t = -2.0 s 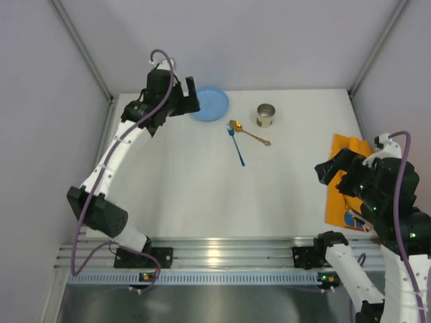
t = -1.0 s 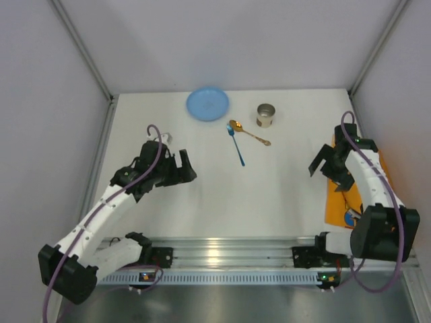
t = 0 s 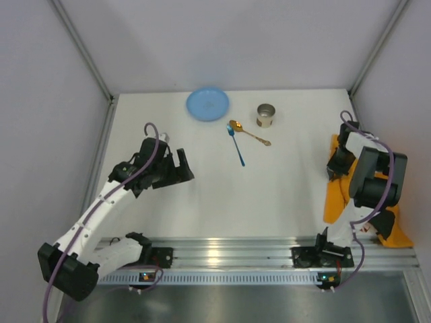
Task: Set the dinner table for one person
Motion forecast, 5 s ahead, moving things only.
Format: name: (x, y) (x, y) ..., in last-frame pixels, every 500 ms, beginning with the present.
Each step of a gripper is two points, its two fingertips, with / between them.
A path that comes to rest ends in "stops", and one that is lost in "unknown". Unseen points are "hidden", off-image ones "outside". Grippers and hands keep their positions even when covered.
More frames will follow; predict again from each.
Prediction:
orange Mickey Mouse placemat: (360, 188) (314, 184) (285, 185) (285, 185) (286, 186) (277, 189) (245, 195) (231, 198) (231, 196) (241, 188) (237, 192)
blue fork: (236, 145) (236, 145) (228, 146) (228, 146) (228, 146) (227, 146) (223, 144) stops
gold spoon: (250, 133) (247, 134) (236, 137) (236, 137) (236, 137) (235, 137) (231, 138) stops
robot's left gripper: (171, 182)/(193, 176) (184, 179)/(206, 174) (194, 180)/(216, 177) (224, 198)/(244, 200) (250, 191)/(260, 191) (245, 192)/(245, 192) (208, 191)/(208, 191) (196, 206)/(196, 206) (187, 197)/(187, 197) (177, 195)/(177, 195) (160, 196)/(182, 187)
robot's right gripper: (331, 180)/(332, 180) (274, 175)/(274, 175) (237, 166)/(254, 178) (267, 154)/(284, 167) (285, 167)/(304, 180) (286, 179)/(305, 192) (288, 181)/(306, 194) (259, 184)/(276, 191) (274, 186)/(274, 186) (305, 177)/(305, 177) (289, 175)/(310, 184)

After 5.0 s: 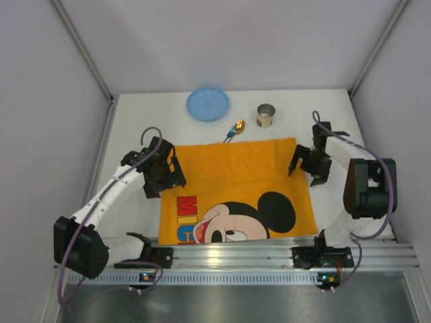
blue fork: (223, 144) (223, 144) (223, 144) (223, 144) (223, 144) (223, 144) (223, 144) (223, 144) (222, 144) (221, 144) (222, 128)
robot's left gripper: (160, 196)/(182, 186) (169, 180)/(191, 172) (172, 177)/(192, 171) (171, 169)/(190, 163) (200, 122)/(220, 119) (218, 133)/(236, 132) (224, 127)/(241, 127) (225, 127)/(238, 128) (226, 127)/(232, 128) (225, 127)/(229, 127) (224, 102)/(228, 102)
robot's right gripper: (289, 175)/(310, 185) (281, 179)/(283, 180) (279, 196)/(279, 196) (269, 173)/(283, 178) (259, 155)/(275, 160) (275, 185)/(293, 192) (284, 195)/(303, 202) (286, 198)/(306, 204) (286, 197)/(306, 203) stops

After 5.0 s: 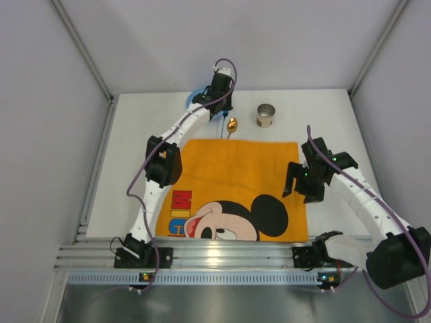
blue fork: (222, 130) (215, 111) (192, 149) (181, 195) (178, 204) stops
robot's left gripper: (224, 104)/(228, 105) (210, 77)/(215, 77) (187, 133)/(193, 133) (177, 177)/(182, 177) (181, 178)/(186, 178) (170, 163)/(193, 164) (202, 122)/(223, 123) (213, 119)/(233, 119) (175, 131)/(199, 126) (165, 151)/(189, 145) (163, 158)/(186, 152)
robot's right gripper: (284, 195)/(304, 201) (283, 194)/(302, 200) (275, 185)/(293, 189) (272, 188)/(290, 192) (274, 190)/(291, 194) (274, 190)/(292, 194) (277, 196)/(295, 201) (263, 147)/(280, 152) (231, 112)/(246, 115) (223, 120)/(238, 124) (224, 124)/(239, 128)

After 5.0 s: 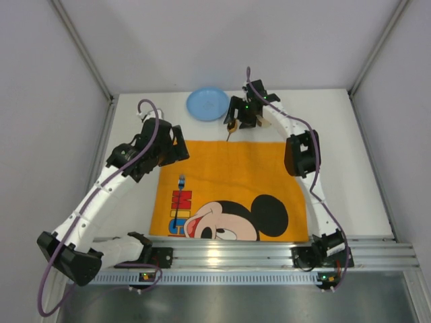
gold spoon: (228, 139) (226, 141) (218, 138) (225, 133) (242, 87) (265, 142) (275, 189) (277, 198) stops
robot's left gripper: (163, 158)/(186, 152) (155, 162)/(179, 155) (150, 164)/(174, 157) (153, 163)/(177, 157) (160, 159)/(185, 154) (171, 159)/(194, 156) (174, 161)/(197, 159) (174, 166)/(196, 163) (172, 166)/(195, 162) (173, 166)/(196, 162) (165, 165)/(188, 160)
robot's right gripper: (224, 124)/(239, 128) (225, 123)/(231, 126) (227, 126)/(227, 126) (237, 119)/(237, 119) (256, 70)/(256, 70) (274, 122)/(274, 122) (281, 169)/(281, 169) (282, 178)/(282, 178) (274, 173)/(293, 168) (261, 105)/(285, 102) (265, 97)/(287, 97)

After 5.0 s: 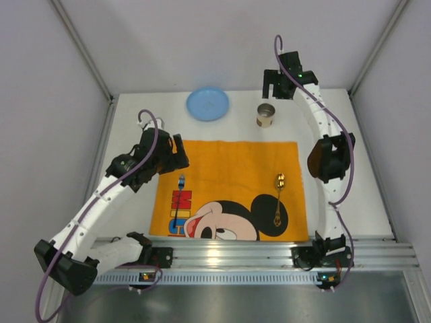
blue plate: (207, 104) (207, 104) (207, 104) (207, 104) (207, 104) (207, 104) (207, 104) (207, 104) (207, 104) (213, 100) (218, 102)
metal cup: (265, 115) (265, 115) (265, 113) (272, 125) (273, 146) (273, 155) stops
robot's left gripper: (164, 165)/(187, 160) (158, 168)/(181, 160) (160, 167)/(183, 160) (165, 164)/(188, 158) (169, 167)/(192, 162) (166, 168)/(190, 163) (185, 138)/(206, 128) (196, 127)/(211, 115) (189, 120)/(201, 106) (198, 112)/(198, 112) (200, 110)/(200, 110)
robot's right gripper: (266, 97)/(288, 98) (271, 114)/(281, 114) (274, 113)/(274, 113) (283, 106)/(284, 106) (282, 149)/(282, 149) (268, 148)/(291, 148) (284, 123)/(311, 125) (285, 160)/(310, 161) (274, 144)/(298, 147) (276, 143)/(300, 145) (278, 152)/(303, 153)

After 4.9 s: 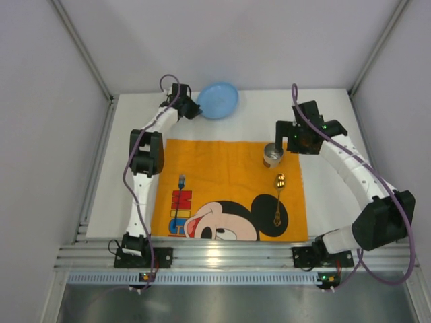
blue plate: (218, 101) (218, 105) (221, 159) (221, 181) stops
robot's left gripper: (201, 111)/(201, 111) (192, 102)/(192, 102) (198, 168)/(198, 168) (188, 184)/(209, 181) (179, 170)/(202, 168) (131, 136)/(159, 131) (144, 166)/(168, 167) (136, 166)/(157, 161) (142, 158)/(163, 156) stops
robot's right gripper: (277, 150)/(302, 151) (280, 152)/(305, 152) (278, 167)/(302, 168) (287, 177)/(311, 180) (286, 153)/(310, 154) (288, 151)/(301, 153) (269, 151)/(284, 152) (265, 166)/(282, 165) (260, 151)/(278, 152) (277, 143)/(300, 148) (233, 112)/(257, 111)

